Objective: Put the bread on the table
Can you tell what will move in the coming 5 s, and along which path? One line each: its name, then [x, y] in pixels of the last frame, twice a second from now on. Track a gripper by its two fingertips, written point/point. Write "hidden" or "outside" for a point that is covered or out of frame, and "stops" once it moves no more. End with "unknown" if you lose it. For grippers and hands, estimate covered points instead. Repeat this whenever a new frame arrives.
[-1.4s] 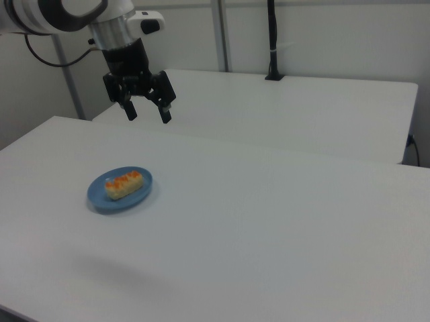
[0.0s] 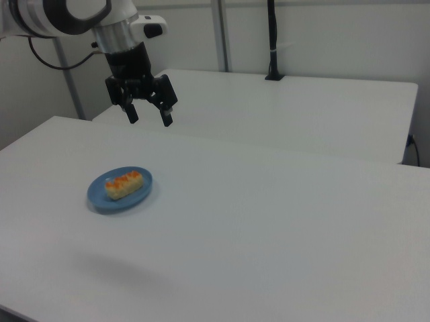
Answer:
bread roll with orange topping: [124, 185] [124, 185] [124, 185] [124, 185] [124, 185] [124, 184] [124, 183] [141, 180] [188, 174] [206, 184] [213, 201]
gripper: [170, 125]/[138, 123] [170, 125]/[138, 123] [154, 134]/[125, 131] [139, 166]/[118, 158] [129, 180]/[111, 168] [127, 188]/[109, 178] [131, 195]/[116, 187] [131, 183]/[125, 179] [185, 176]/[176, 174] [222, 207]/[211, 205] [229, 226]/[214, 223]

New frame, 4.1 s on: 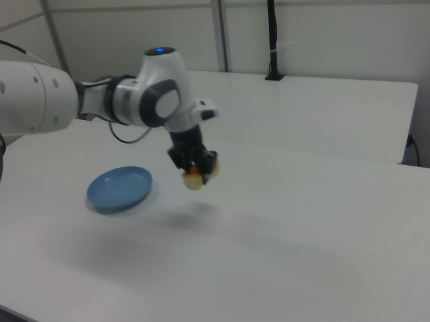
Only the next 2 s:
bread roll with orange topping: [201, 172] [208, 189] [215, 206] [220, 219] [220, 219]
gripper: [206, 183]/[196, 181] [223, 217]/[211, 215] [233, 226]/[212, 222] [238, 214]/[209, 209] [208, 150]/[180, 141]

